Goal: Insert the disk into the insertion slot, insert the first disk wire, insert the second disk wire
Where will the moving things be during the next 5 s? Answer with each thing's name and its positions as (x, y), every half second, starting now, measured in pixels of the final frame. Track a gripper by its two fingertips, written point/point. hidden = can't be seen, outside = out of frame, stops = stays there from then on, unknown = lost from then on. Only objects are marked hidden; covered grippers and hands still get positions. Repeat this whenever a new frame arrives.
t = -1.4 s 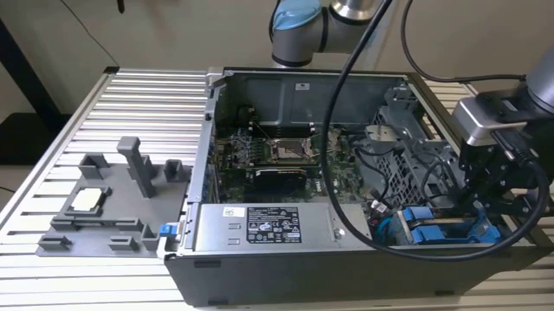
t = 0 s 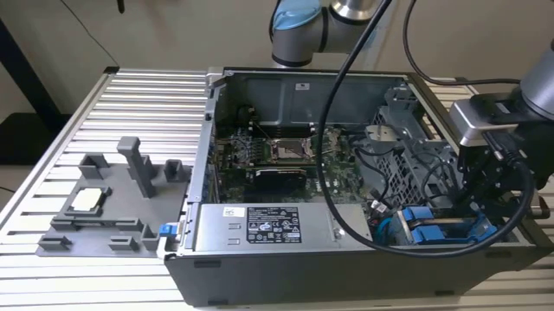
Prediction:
gripper: (463, 202)/(466, 208) (462, 202)/(466, 209) (465, 196)/(471, 207) (473, 186)/(480, 197) (482, 177)/(490, 188) (484, 175)/(491, 186) (484, 175)/(491, 186) (482, 173)/(489, 184) (482, 172)/(489, 183) (481, 171)/(488, 182) (477, 168)/(484, 179)

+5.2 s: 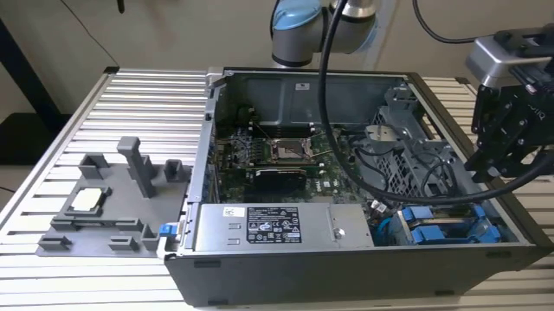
gripper: (474, 166)/(481, 177) (463, 164)/(469, 174) (453, 162)/(459, 173) (450, 162)/(456, 172) (450, 162)/(456, 172) (445, 163)/(450, 173) (439, 157)/(444, 167) (434, 150)/(439, 161) (427, 150)/(433, 161) (419, 146)/(424, 156) (411, 143)/(415, 153)

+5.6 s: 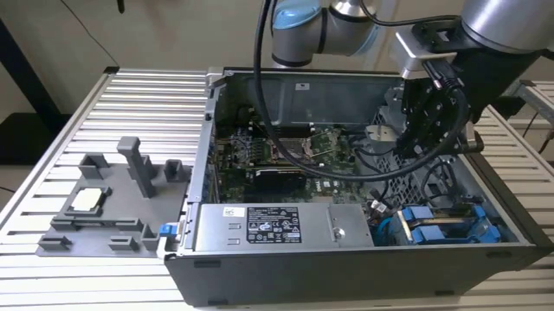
gripper: (405, 145)/(410, 154) (397, 144)/(402, 154) (396, 145)/(401, 154) (397, 143)/(402, 153) (393, 143)/(398, 152) (394, 144)/(399, 153) stops

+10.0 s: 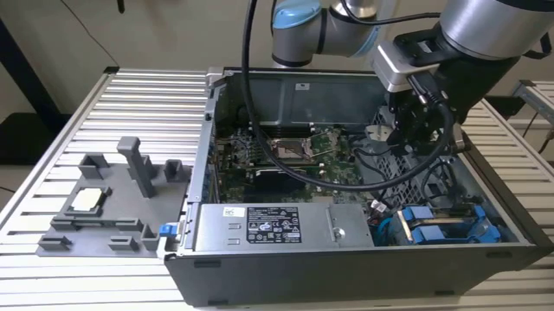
black disk power cable: (374, 163) (374, 163) (374, 163) (374, 163) (374, 164) (377, 166) (379, 167) (382, 169) (386, 171) (390, 173) (394, 175)
gripper: (396, 142)/(402, 152) (397, 142)/(403, 152) (398, 143)/(401, 148) (398, 143)/(401, 148) (399, 144)/(401, 147) (399, 145)/(401, 148) (404, 153)/(406, 156) (412, 164)/(414, 167) (417, 171)/(419, 174) (419, 176)/(422, 179) (427, 180)/(430, 183)

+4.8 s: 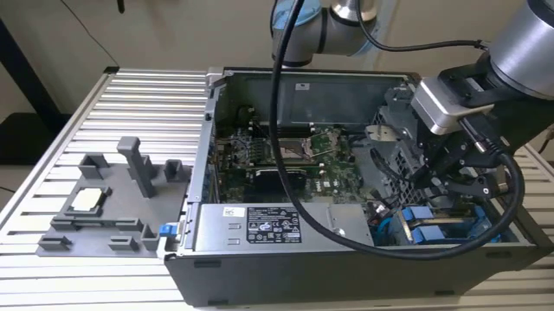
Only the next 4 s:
black disk power cable: (392, 175) (398, 175) (403, 175) (407, 175) (411, 175) (413, 176) (417, 178) (420, 180) (422, 182)
gripper: (424, 178)/(426, 182) (432, 182)/(434, 185) (438, 185)/(441, 189) (443, 187)/(446, 191) (447, 189)/(450, 193) (448, 190)/(451, 194) (450, 193)/(452, 197) (456, 203)/(459, 207) (457, 204)/(460, 208)

